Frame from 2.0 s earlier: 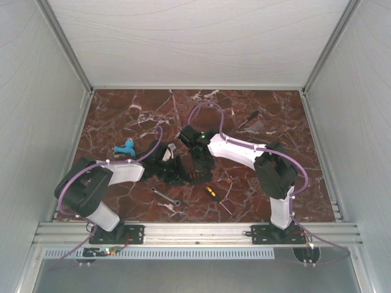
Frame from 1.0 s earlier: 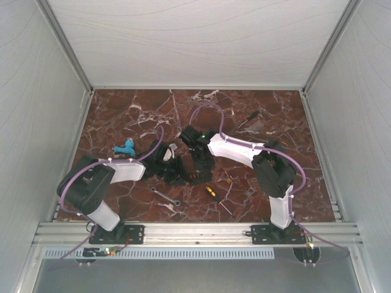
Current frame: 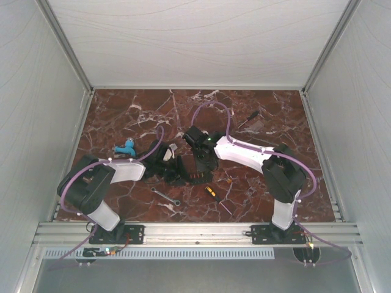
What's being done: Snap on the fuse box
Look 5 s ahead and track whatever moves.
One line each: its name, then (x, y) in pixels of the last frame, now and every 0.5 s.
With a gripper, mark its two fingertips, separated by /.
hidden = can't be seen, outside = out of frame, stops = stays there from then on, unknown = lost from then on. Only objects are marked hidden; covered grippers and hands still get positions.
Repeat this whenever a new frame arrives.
robot's right gripper: (201, 172)/(204, 172) (202, 173)/(203, 172) (201, 174)/(202, 174) (202, 173)/(203, 173) (200, 173)/(204, 172) (201, 173)/(203, 173) (202, 173)/(203, 173) (203, 175)/(204, 175) (204, 176)/(205, 175) (203, 174)/(204, 174) (198, 165)/(204, 163)

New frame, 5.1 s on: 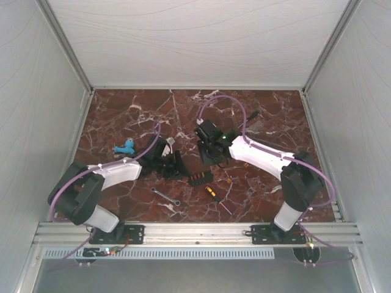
robot's right gripper: (203, 166)/(208, 165) (203, 171)/(207, 171) (201, 172)/(204, 172) (203, 175)/(204, 175) (202, 175)/(203, 175) (204, 178)/(205, 178) (205, 178)/(206, 177) (198, 171)/(202, 169) (200, 170)/(203, 169) (201, 174)/(203, 173) (202, 175)/(203, 175)

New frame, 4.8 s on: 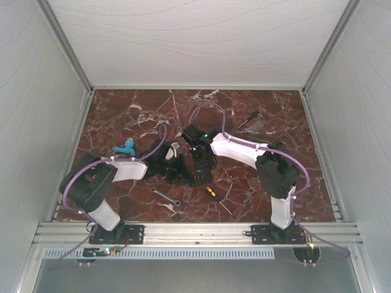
robot's right gripper: (202, 175)/(203, 175) (203, 176)/(204, 176) (202, 175)/(204, 175) (201, 173)/(204, 172) (202, 173)/(204, 173) (201, 174)/(203, 174) (202, 175)/(203, 174) (202, 176)/(203, 176) (204, 177)/(205, 176) (199, 175)/(203, 174) (214, 172)/(221, 170)

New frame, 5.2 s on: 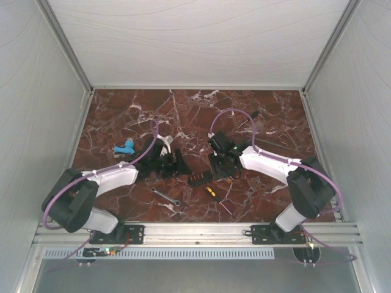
black fuse box: (200, 178) (196, 177) (191, 175) stops
robot's left gripper: (180, 175)/(191, 172) (173, 175)/(186, 171) (170, 174)/(185, 169) (163, 174)/(178, 166) (164, 175)/(178, 167) (167, 175)/(180, 168) (169, 176)/(181, 169) (170, 175)/(181, 169) (170, 175)/(182, 168) (172, 175)/(182, 169) (182, 171)/(187, 167)
robot's right gripper: (216, 178)/(223, 176) (201, 179)/(207, 176) (215, 174)/(225, 171) (225, 181)/(237, 177) (224, 183)/(234, 180) (224, 185)/(231, 182) (224, 184)/(231, 181) (225, 183)/(230, 181) (225, 183)/(230, 181) (225, 181)/(228, 180) (212, 171)/(214, 169)

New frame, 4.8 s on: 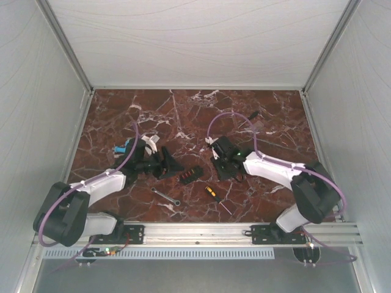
small orange blade fuse: hidden hidden hidden hidden (192, 160) (189, 157) (191, 155) (198, 151) hidden hidden hidden
robot's left gripper: (177, 173)/(184, 168) (191, 164)/(194, 162) (196, 166)/(197, 166) (197, 165)/(197, 165) (192, 157)/(192, 157) (190, 153)/(190, 153) (187, 155)/(187, 154) (181, 162)/(186, 159) (181, 171)/(187, 167) (182, 174)/(187, 170) (180, 176)/(186, 171)
robot's right gripper: (220, 178)/(223, 176) (200, 169)/(202, 167) (196, 169)/(198, 166) (193, 167)/(200, 162) (196, 156)/(200, 155) (190, 156)/(191, 155) (193, 155)/(193, 155) (198, 152)/(199, 152) (194, 165)/(195, 165) (196, 168)/(197, 168) (198, 168)/(199, 167)

